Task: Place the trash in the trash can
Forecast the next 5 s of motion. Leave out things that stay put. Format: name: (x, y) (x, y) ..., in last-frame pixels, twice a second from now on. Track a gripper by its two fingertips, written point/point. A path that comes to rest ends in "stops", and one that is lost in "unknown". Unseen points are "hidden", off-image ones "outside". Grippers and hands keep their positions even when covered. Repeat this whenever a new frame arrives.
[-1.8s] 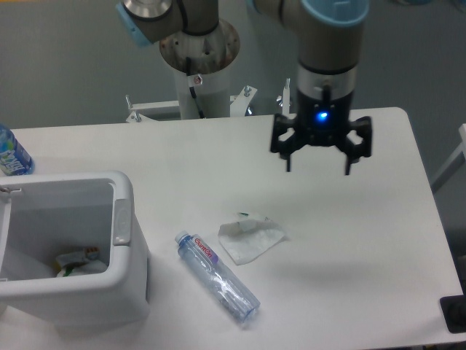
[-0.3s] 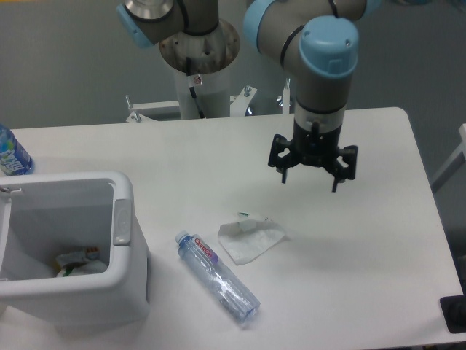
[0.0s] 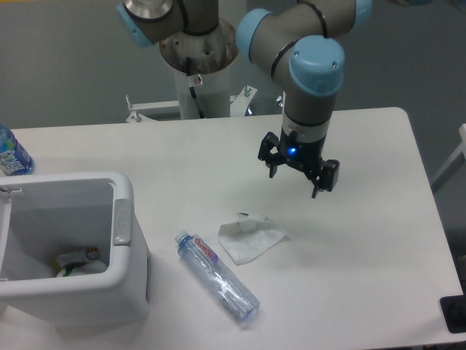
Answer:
white crumpled wrapper: (250, 238) (250, 238) (250, 238) (252, 238) (274, 238) (313, 238) (347, 234) (250, 229) (145, 225) (84, 238) (76, 260)
black two-finger gripper: (271, 177)/(314, 198) (246, 192)/(280, 219) (222, 206)/(252, 233) (229, 220)/(242, 232) (255, 227)/(260, 231) (295, 227)/(300, 230) (329, 223)/(335, 226) (231, 217)/(236, 219) (119, 214)/(124, 216) (31, 212)/(61, 216) (54, 223)/(114, 227)

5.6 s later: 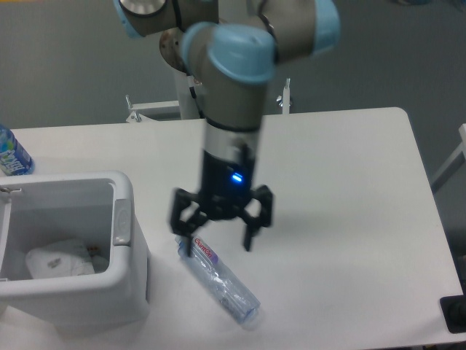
white crumpled wrapper: (61, 262) (67, 261) (73, 260) stops
clear plastic bottle: (218, 279) (218, 279) (218, 279) (218, 279) (218, 279) (217, 277) (227, 264) (229, 260) (232, 258) (271, 256) (271, 243)
black two-finger gripper: (188, 255)/(247, 250) (221, 281)/(271, 270) (253, 307)/(296, 290) (240, 318)/(282, 303) (231, 319)/(273, 304) (233, 318)/(267, 305) (235, 316)/(262, 304) (234, 314)/(261, 304) (237, 315)/(265, 304) (286, 312)/(317, 299) (279, 292)/(322, 282)

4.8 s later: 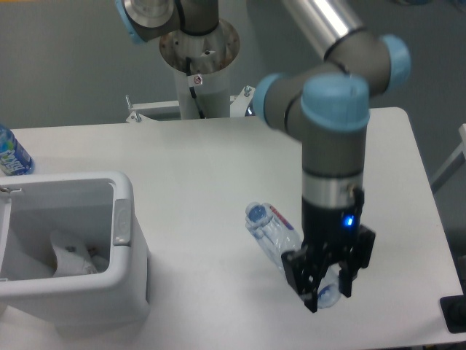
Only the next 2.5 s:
clear plastic bottle: (293, 254) (243, 230) (110, 214) (48, 237) (100, 232) (104, 255)
black two-finger gripper: (313, 311)/(347, 296) (237, 270)/(291, 265) (68, 249)/(134, 256) (0, 274)/(47, 283) (0, 268)/(80, 287) (194, 276)/(272, 269)

